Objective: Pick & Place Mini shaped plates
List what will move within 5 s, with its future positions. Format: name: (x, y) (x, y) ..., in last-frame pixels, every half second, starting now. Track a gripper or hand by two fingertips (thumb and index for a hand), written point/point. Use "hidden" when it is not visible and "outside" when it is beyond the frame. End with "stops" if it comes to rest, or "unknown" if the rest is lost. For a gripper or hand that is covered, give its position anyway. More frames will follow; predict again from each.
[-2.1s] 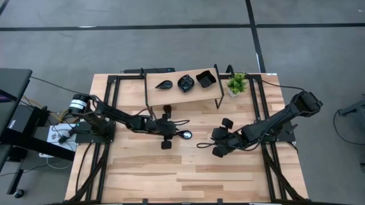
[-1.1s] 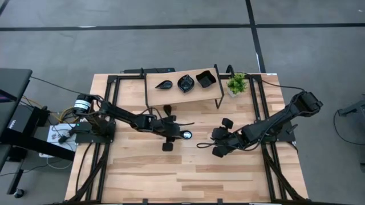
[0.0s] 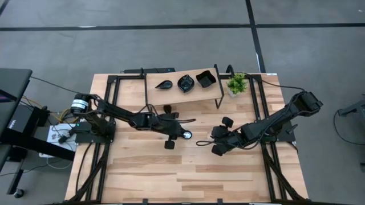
robot's left gripper: (186, 133)/(185, 136) (185, 135)/(184, 140) (184, 136)/(183, 141) (184, 136)/(183, 141) (184, 136)/(183, 141) (184, 136)/(183, 141) (184, 135)/(183, 140) (184, 136)/(182, 141) (184, 137)/(183, 140) (184, 138)/(183, 139) (183, 142)/(183, 142)

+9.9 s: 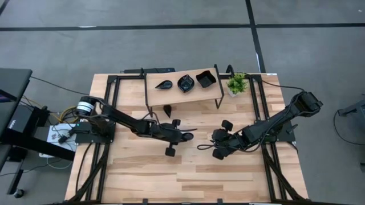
black teardrop mini plate: (186, 137) (182, 126) (173, 105) (165, 86) stops
robot's left gripper: (187, 141)/(186, 141) (185, 131)/(185, 132) (175, 109)/(175, 110) (166, 85)/(166, 86) (168, 86)/(168, 87) (168, 85)/(168, 85) (167, 84)/(167, 85) (167, 83)/(167, 86) (171, 87)/(172, 90) (169, 83)/(170, 85) (170, 76)/(171, 77)
robot's right gripper: (210, 139)/(211, 135) (210, 139)/(211, 135) (204, 131)/(205, 127) (202, 119)/(204, 115) (202, 116)/(204, 112) (203, 116)/(205, 112) (203, 116)/(205, 112) (203, 116)/(205, 112) (203, 116)/(205, 112) (197, 115)/(199, 110) (199, 85)/(202, 80)

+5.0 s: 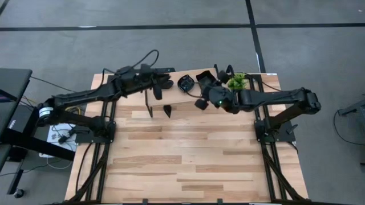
hand on the left: outside outside (152, 200)/(151, 194) (155, 201)/(152, 195) (153, 200)/(150, 194) (150, 199)/(147, 194) (143, 191)/(139, 186) (140, 186)/(137, 180) (142, 188)/(139, 182) (142, 188)/(139, 183) (144, 195)/(141, 190)
robot's left gripper: (170, 76)/(171, 77) (175, 65)/(176, 67) (182, 59)/(183, 61) (183, 65)/(183, 67) (179, 67)/(180, 68) (180, 68)/(181, 70) (170, 51)/(171, 53) (169, 52)/(170, 54) (172, 56)/(172, 58) (171, 56)/(172, 58) (177, 59)/(178, 61)
robot's right gripper: (199, 85)/(202, 80) (207, 75)/(211, 71) (216, 67)/(219, 64) stops

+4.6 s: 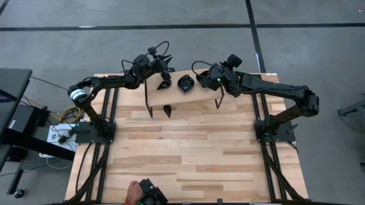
hand on the left: (142, 188)/(139, 183) (144, 197)/(141, 192) (146, 204)/(143, 199) (149, 202)/(145, 197) (149, 203)/(146, 198) (149, 202)/(146, 198) (140, 204)/(138, 199) outside outside outside outside
robot's left gripper: (171, 56)/(172, 58) (179, 61)/(179, 63) (175, 60)/(176, 62) (177, 65)/(178, 67) (175, 65)/(176, 66) (174, 67)/(175, 68) (171, 60)/(172, 62) (161, 85)/(162, 86) (159, 109)/(159, 110) (159, 128)/(159, 130) (152, 142)/(151, 144)
robot's right gripper: (217, 65)/(220, 62) (217, 65)/(220, 62) (216, 66)/(220, 62) (215, 66)/(219, 63) (216, 67)/(219, 63) (216, 66)/(219, 63) (215, 67)/(219, 63) (204, 78)/(208, 74) (196, 97)/(199, 93) (192, 122)/(194, 118) (184, 129)/(187, 126)

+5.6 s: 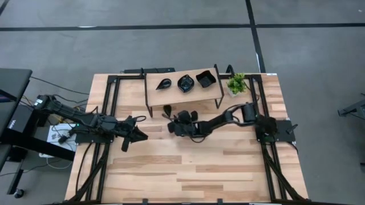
robot's right gripper: (175, 115)/(178, 114) (170, 114)/(174, 112) (163, 121)/(165, 118) (161, 121)/(164, 118) (158, 111)/(161, 107) (161, 109)/(164, 106) (163, 109)/(166, 107) (162, 119)/(165, 116) (162, 124)/(165, 120) (161, 112)/(165, 109) (161, 114)/(164, 112)

